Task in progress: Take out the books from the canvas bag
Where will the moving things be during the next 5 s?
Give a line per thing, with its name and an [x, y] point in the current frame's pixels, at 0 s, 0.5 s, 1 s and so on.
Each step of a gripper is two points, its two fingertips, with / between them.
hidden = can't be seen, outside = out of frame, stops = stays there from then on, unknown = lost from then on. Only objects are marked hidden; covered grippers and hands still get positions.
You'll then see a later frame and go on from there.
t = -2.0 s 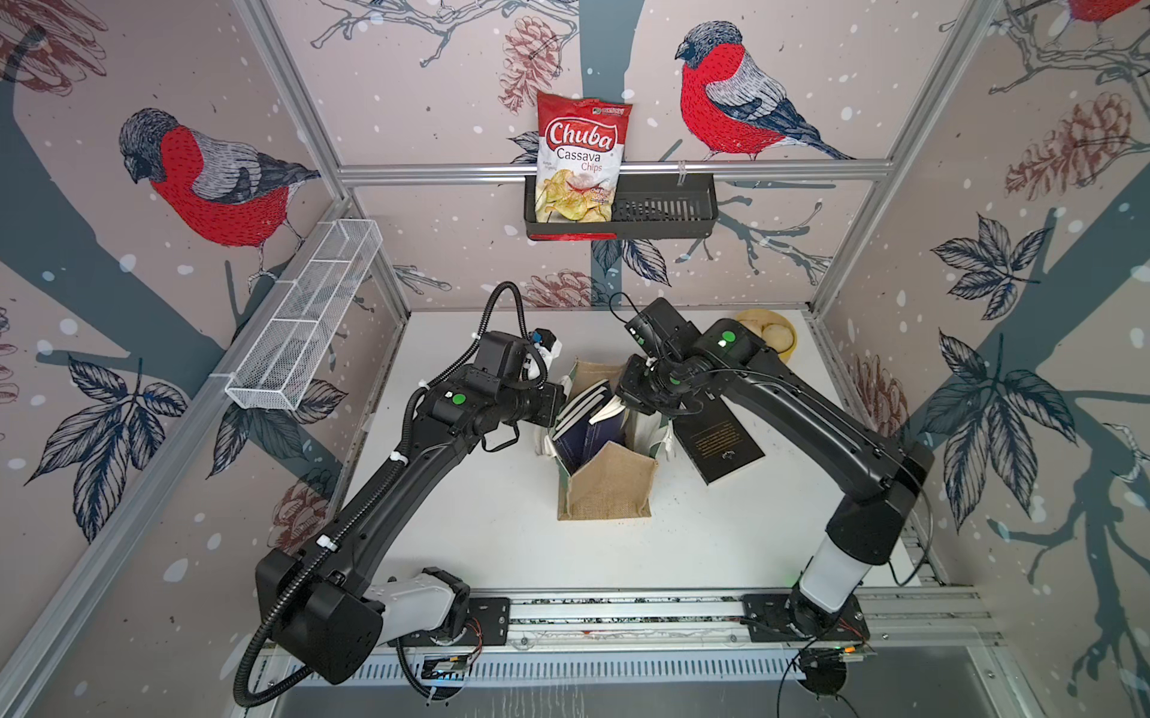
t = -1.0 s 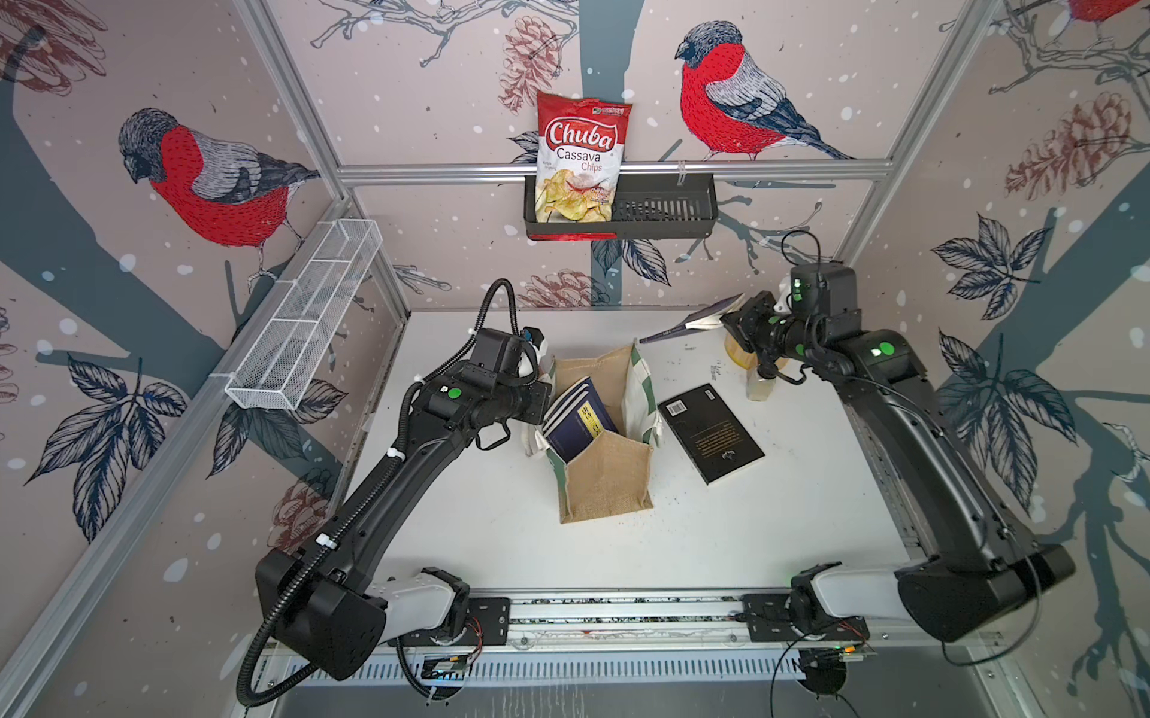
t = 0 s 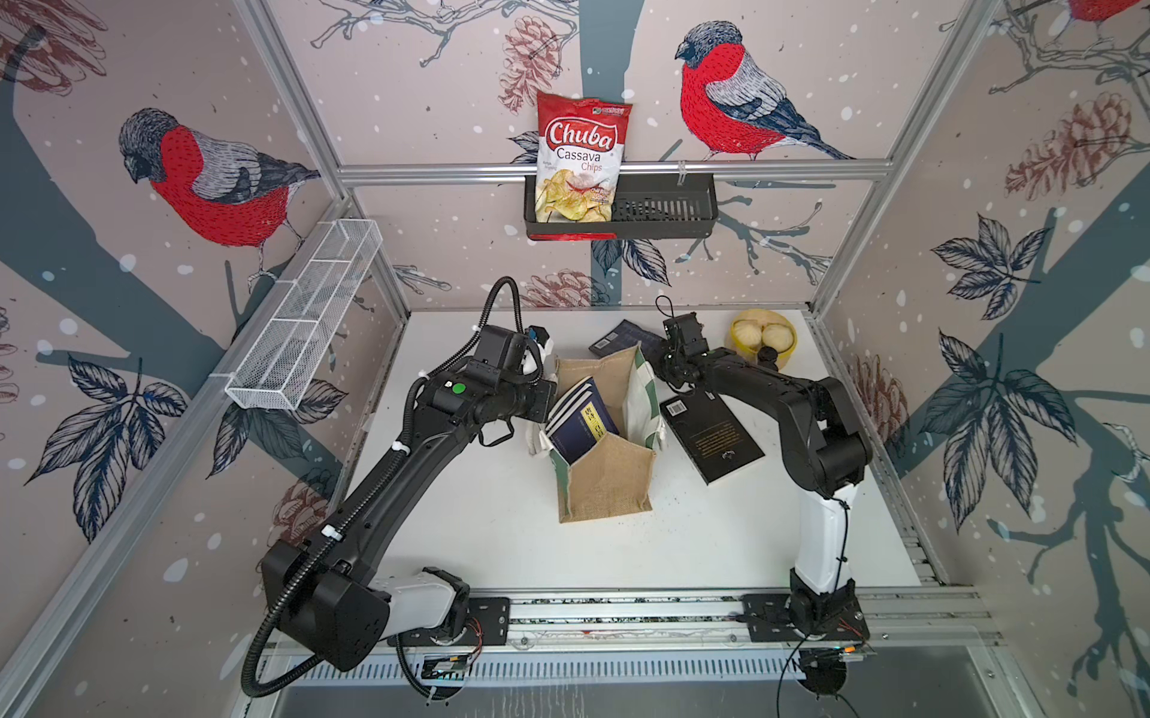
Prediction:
green and tan canvas bag: [602, 438] [602, 438] [602, 438] [602, 438] [602, 438] [602, 438] [602, 438] [602, 438] [596, 437] [578, 434] [560, 434]
dark purple book 2: [582, 425] [582, 425] [584, 426] [586, 428] [586, 431] [588, 433] [594, 427] [605, 407] [629, 342] [644, 328] [626, 381]
dark purple book 3: [577, 418] [577, 418] [579, 418] [580, 421] [580, 424] [580, 424] [580, 424] [581, 424] [579, 422] [556, 420] [540, 423]
blue book with yellow label: [571, 411] [572, 411] [573, 411] [575, 413] [575, 416] [575, 416] [575, 416] [575, 416] [571, 414] [549, 413] [533, 416]
robot's left gripper: [550, 396]/[551, 396] [550, 394]/[551, 394] [552, 394]/[553, 394] [560, 392]/[561, 392] [564, 396]/[566, 396] [566, 397]/[568, 397] [567, 397]/[568, 397] [565, 396]/[566, 396] [549, 393]/[551, 393] [502, 400]/[504, 400] [499, 404]/[501, 404]
robot's right gripper: [651, 362]/[651, 363] [644, 365]/[664, 382] [661, 344]/[687, 362] [586, 380]/[609, 390] [584, 407]/[605, 416] [584, 411]/[602, 418] [595, 415]/[598, 416] [597, 402]/[599, 403] [638, 330]/[640, 331] [697, 301]/[698, 303] [643, 379]/[644, 380]

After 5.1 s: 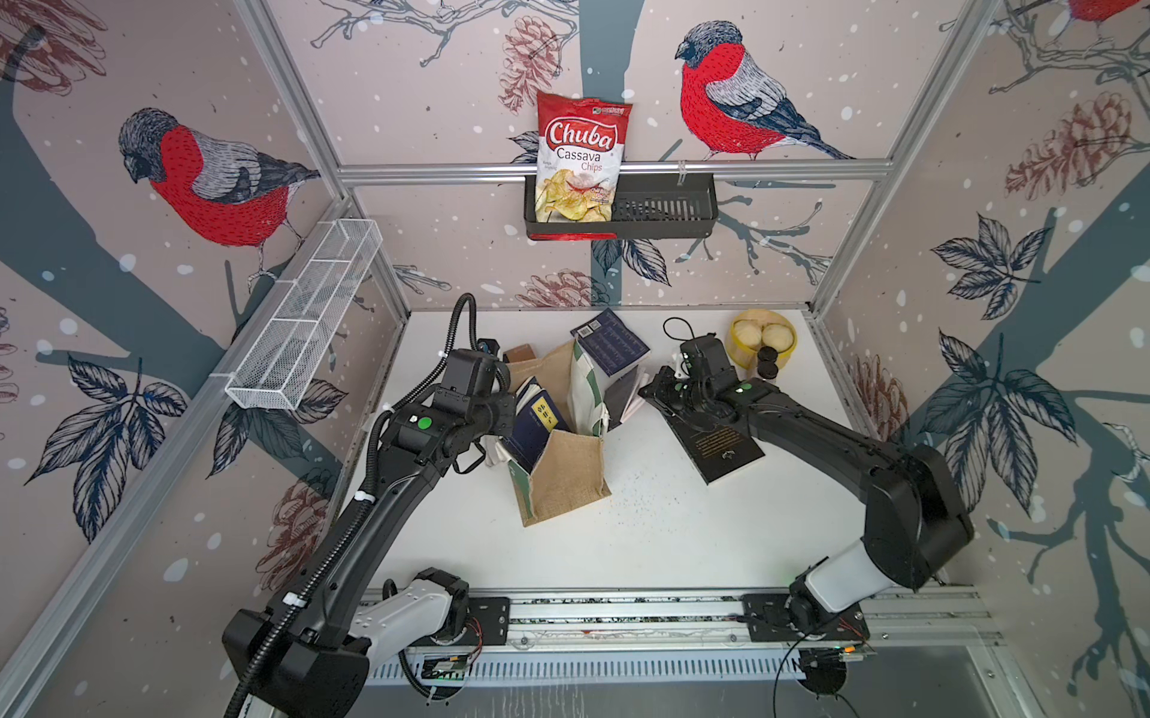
dark purple book 2: [622, 395] [628, 429] [632, 449] stops
dark purple book 3: [535, 424] [531, 425] [532, 425] [541, 425] [556, 424] [566, 427] [562, 425] [609, 395] [655, 364] [710, 376] [769, 415]
blue book with yellow label: [528, 416] [524, 419] [524, 420] [533, 422] [545, 424] [559, 427] [553, 425] [547, 422] [540, 419] stops
robot's left gripper: [499, 403]/[501, 403] [502, 400]/[504, 400] [502, 401]/[504, 402] [523, 400]/[525, 400] [534, 398]/[536, 399] [533, 398]/[534, 398] [533, 399]/[534, 399] [526, 396]/[528, 396] stops
robot's right gripper: [639, 394]/[641, 395] [659, 453]/[678, 464] [653, 404]/[681, 419] [544, 379]/[568, 391] [543, 402]/[566, 412] [564, 411]/[585, 419] [565, 419]/[577, 423] [572, 393]/[574, 395] [634, 338]/[636, 340] [754, 404]/[755, 407] [808, 451]/[810, 454]

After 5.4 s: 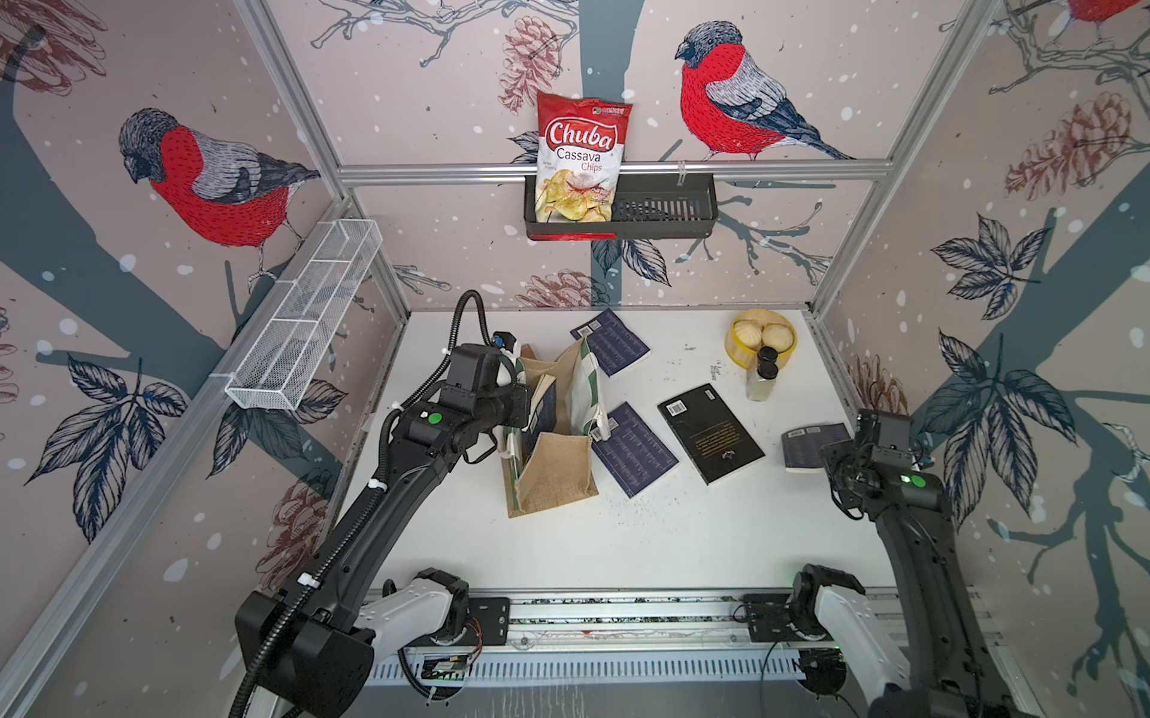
green and tan canvas bag: [552, 431] [552, 431] [552, 431] [552, 431] [552, 431] [552, 431] [552, 431] [552, 431] [546, 429] [513, 436] [473, 445]
dark purple book 3: [818, 447] [816, 455] [814, 464] stops
blue book with yellow label: [539, 416] [547, 418] [554, 420] [561, 422] [561, 425] [561, 427] [562, 422] [564, 407] [627, 351] [617, 385] [573, 439]
robot's left gripper: [524, 394]/[525, 394] [523, 393]/[524, 394] [520, 393]/[522, 393] [523, 396]/[524, 396] [527, 396]/[529, 396] [528, 397]/[529, 397] [528, 397]/[529, 397] [525, 397]/[527, 397] [504, 394]/[505, 394] [446, 404]/[447, 404] [383, 419]/[385, 419]
robot's right gripper: [836, 465]/[837, 468] [828, 459]/[847, 495] [682, 383]/[714, 408] [557, 379]/[582, 390] [564, 418]/[589, 424] [568, 416]/[592, 421] [572, 418]/[582, 420] [579, 393]/[583, 393] [641, 340]/[644, 342] [651, 378]/[654, 380] [574, 440]/[577, 440]

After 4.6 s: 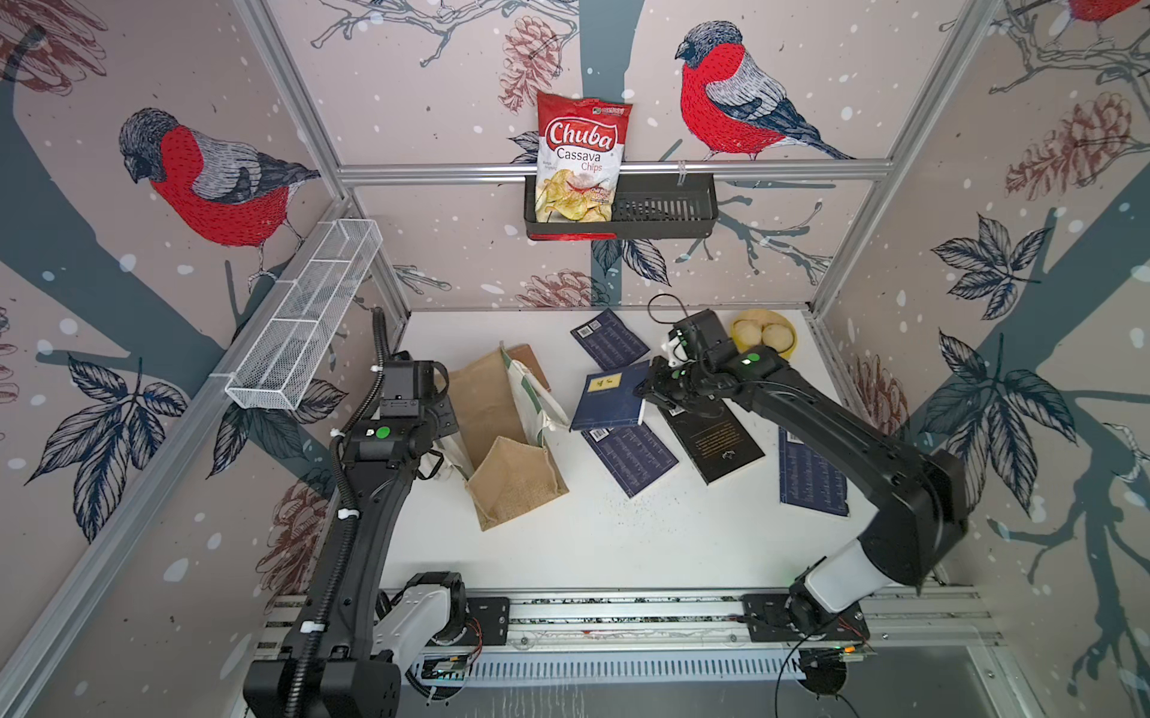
green and tan canvas bag: [505, 438] [465, 447] [456, 444] [468, 433] [470, 428] [431, 451] [435, 435] [467, 395] [450, 430] [433, 465] [433, 465]
blue book with yellow label: [611, 397] [563, 449] [545, 471] [546, 473] [546, 474] [546, 474] [546, 474] [546, 474] [552, 477] stops
robot's left gripper: [428, 415]/[430, 414] [380, 418]/[381, 417] [388, 409]/[390, 409] [413, 365]/[414, 364] [428, 375]/[430, 374] [396, 409]/[397, 408] [419, 395]/[419, 394] [416, 370]/[416, 369] [374, 425]/[374, 424] [337, 473]/[371, 423] [352, 432]/[392, 390]
robot's right gripper: [634, 392]/[637, 393] [571, 446]/[574, 446] [590, 473]/[621, 473] [587, 438]/[616, 441] [566, 418]/[594, 420] [587, 414]/[613, 417] [599, 417]/[625, 419] [586, 408]/[611, 410] [588, 414]/[613, 416] [586, 411]/[611, 414] [550, 407]/[576, 402]

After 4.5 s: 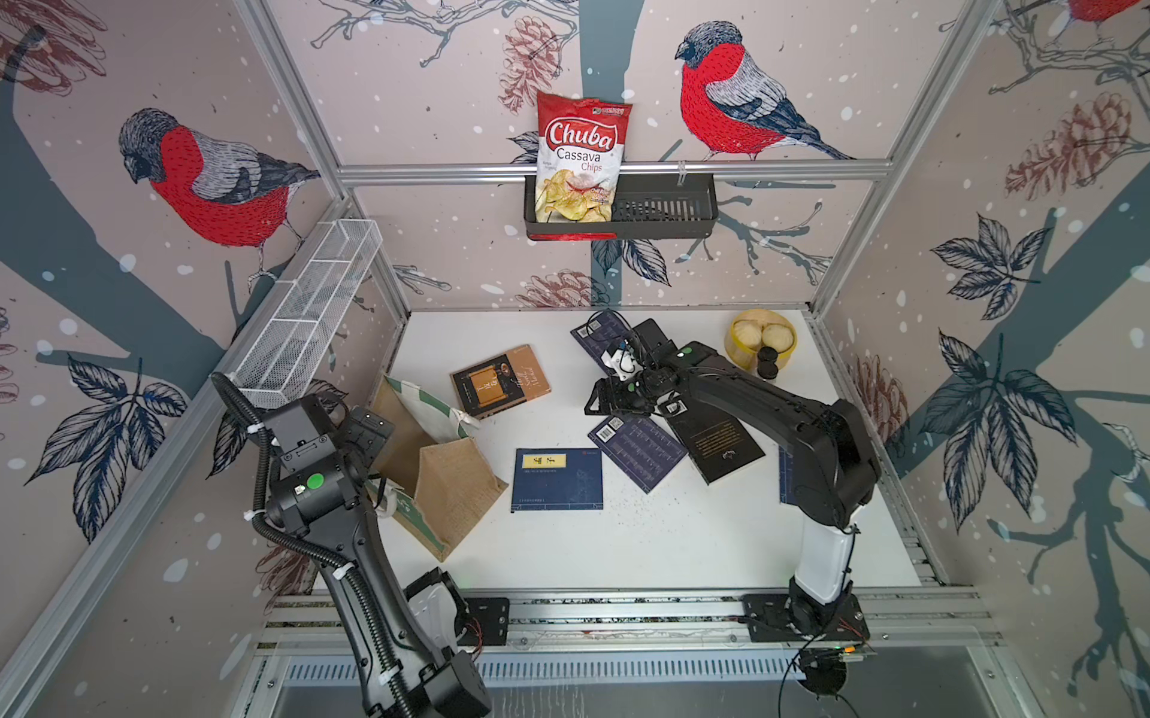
green and tan canvas bag: [433, 465] [433, 465] [435, 466] [438, 469] [442, 472] [446, 450] [453, 391] [460, 332] [440, 356] [442, 378] [496, 373]
robot's left gripper: [337, 473]/[371, 423] [352, 432]/[392, 390] [389, 379]/[433, 352] [405, 405]/[447, 377] [440, 406]/[453, 397] [443, 364]/[444, 363] [446, 336]/[447, 336] [398, 302]/[399, 301] [363, 300]/[365, 300] [402, 312]/[403, 312] [469, 311]/[470, 310]
robot's right gripper: [586, 411]/[611, 414] [550, 407]/[576, 402] [576, 391]/[603, 391] [558, 406]/[585, 402] [576, 421]/[603, 417] [574, 423]/[600, 419] [555, 422]/[576, 419] [527, 415]/[536, 414] [512, 382]/[519, 382] [521, 354]/[529, 359] [570, 319]/[581, 326]

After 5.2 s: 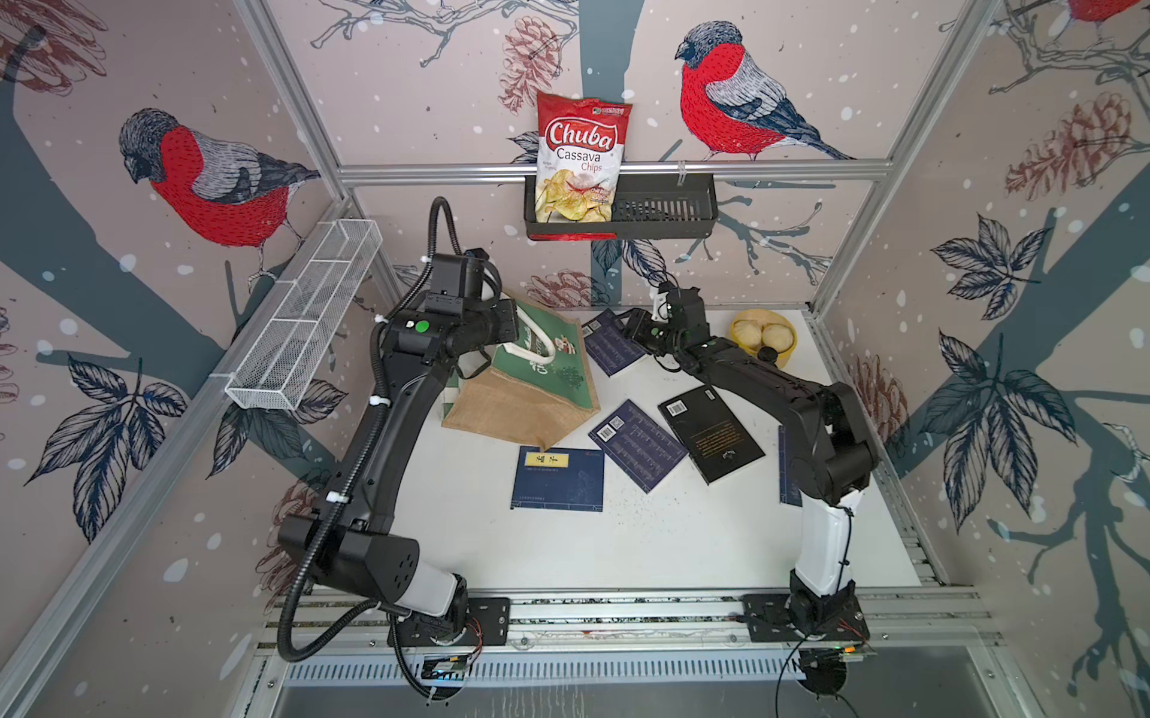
green and tan canvas bag: [525, 373] [564, 368] [536, 375] [524, 376] [516, 366] [514, 363] [567, 372] [575, 387] stops
dark purple book 2: [636, 445] [636, 445] [636, 445] [629, 446] [635, 462] [641, 493] [641, 497] [641, 497] [641, 497] [642, 498] [643, 508]
blue book with yellow label: [557, 479] [557, 479] [557, 480] [550, 485] [550, 492] [548, 507] [548, 510] [548, 510] [543, 513] stops
robot's left gripper: [508, 318]/[509, 318] [552, 310]/[553, 311] [532, 326]/[533, 327] [522, 323]/[523, 324] [514, 312]/[514, 312] [512, 309]/[513, 309] [557, 325]/[557, 326] [580, 362]/[581, 363] [566, 395]/[567, 396] [588, 374]/[590, 375] [574, 341]/[605, 371]
robot's right gripper: [611, 320]/[623, 329] [646, 357]/[660, 365] [619, 397]/[636, 400] [592, 402]/[607, 403] [596, 418]/[607, 418] [612, 451]/[623, 449] [650, 386]/[662, 390] [649, 396]/[662, 401] [638, 411]/[650, 415] [628, 449]/[638, 450] [653, 446]/[666, 448]

